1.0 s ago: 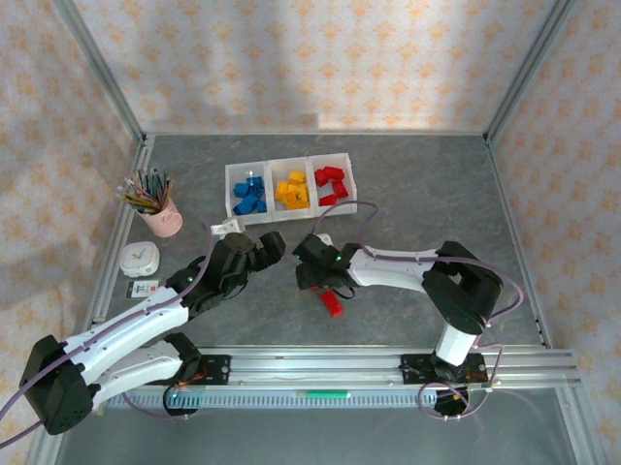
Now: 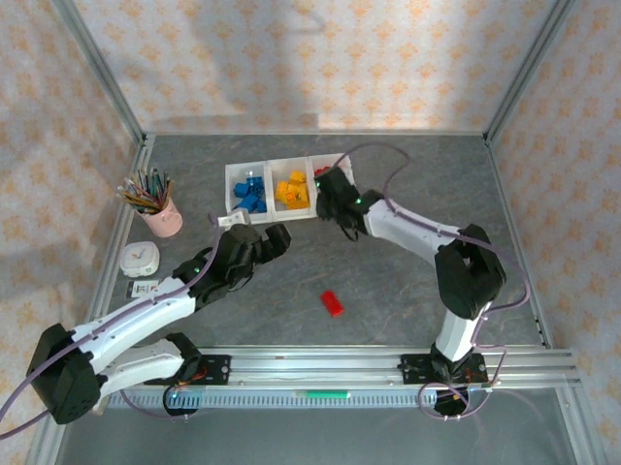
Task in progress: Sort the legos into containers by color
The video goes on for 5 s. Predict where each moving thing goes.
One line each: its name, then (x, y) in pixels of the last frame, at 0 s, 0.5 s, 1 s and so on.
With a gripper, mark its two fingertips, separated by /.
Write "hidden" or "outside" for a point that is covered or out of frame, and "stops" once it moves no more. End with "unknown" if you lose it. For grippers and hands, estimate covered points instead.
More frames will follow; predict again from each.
long red lego brick: (332, 303) (332, 303) (332, 303) (332, 303) hidden hidden hidden (324, 188) stops
robot's left gripper: (253, 244)/(282, 231) (263, 230)/(293, 216) (253, 238)/(282, 226) (242, 257)/(270, 245) (241, 260)/(270, 248) (246, 258)/(275, 246) (260, 233)/(289, 219) (260, 224)/(288, 209) (253, 218)/(281, 202) (166, 232)/(197, 212) (171, 227)/(205, 217)
robot's right gripper: (324, 205)/(335, 206) (322, 170)/(342, 171) (322, 227)/(347, 224) (320, 297)/(345, 287) (325, 303)/(337, 298) (321, 268)/(330, 265) (329, 189)/(339, 189) (321, 162)/(336, 161) (329, 163)/(357, 163) (423, 200)/(456, 215) (431, 209)/(462, 222)

